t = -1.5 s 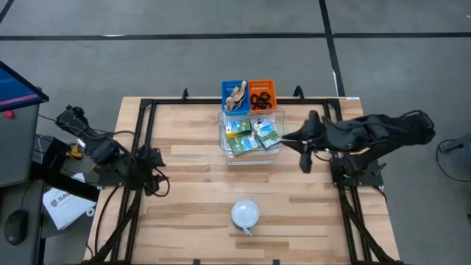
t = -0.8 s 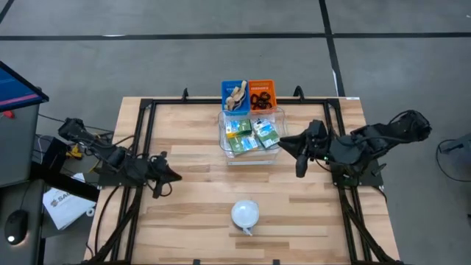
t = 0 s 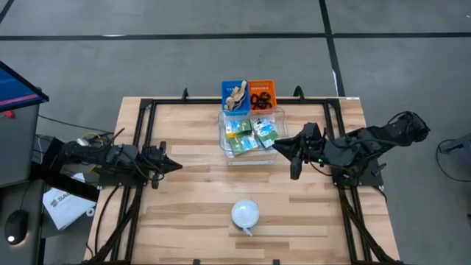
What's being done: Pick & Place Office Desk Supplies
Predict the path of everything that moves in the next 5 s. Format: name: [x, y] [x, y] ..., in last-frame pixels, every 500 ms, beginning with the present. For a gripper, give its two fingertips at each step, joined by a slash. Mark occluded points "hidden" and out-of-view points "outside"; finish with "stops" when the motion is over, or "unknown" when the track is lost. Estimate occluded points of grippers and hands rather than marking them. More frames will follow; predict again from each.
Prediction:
yellow and green box: [238, 127] [238, 127] [238, 127] [241, 127] [244, 126] stops
robot's right gripper: [273, 145]/[275, 142] [275, 154]/[277, 151] [263, 172]/[264, 168] [249, 164]/[250, 161] [244, 162]/[245, 159] [253, 158]/[254, 155] [254, 153]/[256, 150] [270, 154]/[273, 151] [309, 137]/[310, 137] [301, 133]/[302, 133] [289, 132]/[290, 132]

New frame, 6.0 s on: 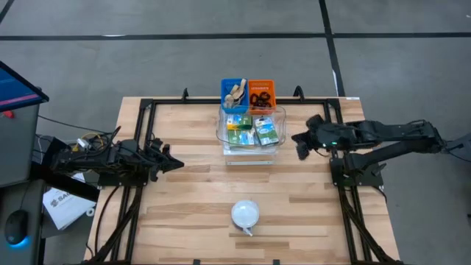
robot's right gripper: [292, 137]/[292, 137] [285, 162]/[285, 161] [294, 161]/[294, 160] [300, 160]/[300, 158] [296, 158]/[296, 157] stops

